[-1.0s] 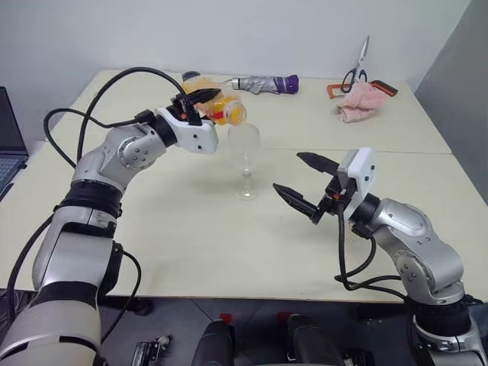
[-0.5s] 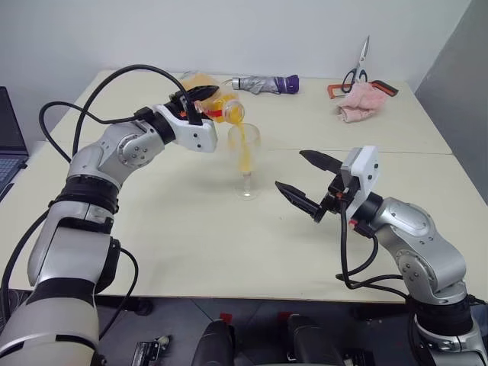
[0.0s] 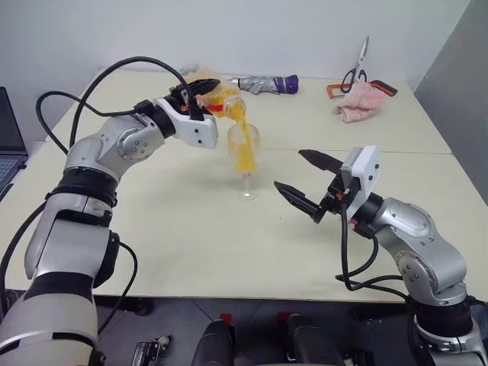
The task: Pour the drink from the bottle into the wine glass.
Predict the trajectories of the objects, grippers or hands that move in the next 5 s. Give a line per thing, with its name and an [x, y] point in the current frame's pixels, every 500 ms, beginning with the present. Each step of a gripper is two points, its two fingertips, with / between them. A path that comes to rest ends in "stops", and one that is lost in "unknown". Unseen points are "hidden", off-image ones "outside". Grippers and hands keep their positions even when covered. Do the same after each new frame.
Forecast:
clear plastic bottle of orange drink: [213, 92] [211, 92] [210, 91] [208, 90] [209, 89] [211, 88] [207, 100] [173, 122] [154, 155] [154, 158] [155, 161]
left gripper: [220, 81]/[209, 109] [218, 81]/[208, 109] [216, 79]/[206, 108] [215, 79]/[204, 107] [215, 77]/[204, 105] [214, 74]/[203, 100] [210, 87]/[191, 103] [183, 120]/[156, 119] [164, 150]/[135, 149] [169, 160]/[135, 156] [170, 172]/[135, 165]
right gripper: [298, 151]/[274, 181] [294, 152]/[271, 181] [294, 153]/[271, 183] [294, 156]/[271, 186] [293, 157]/[270, 188] [293, 158]/[269, 188] [288, 160]/[266, 193] [270, 168]/[251, 204] [257, 170]/[241, 208] [259, 176]/[242, 212] [269, 184]/[252, 218]

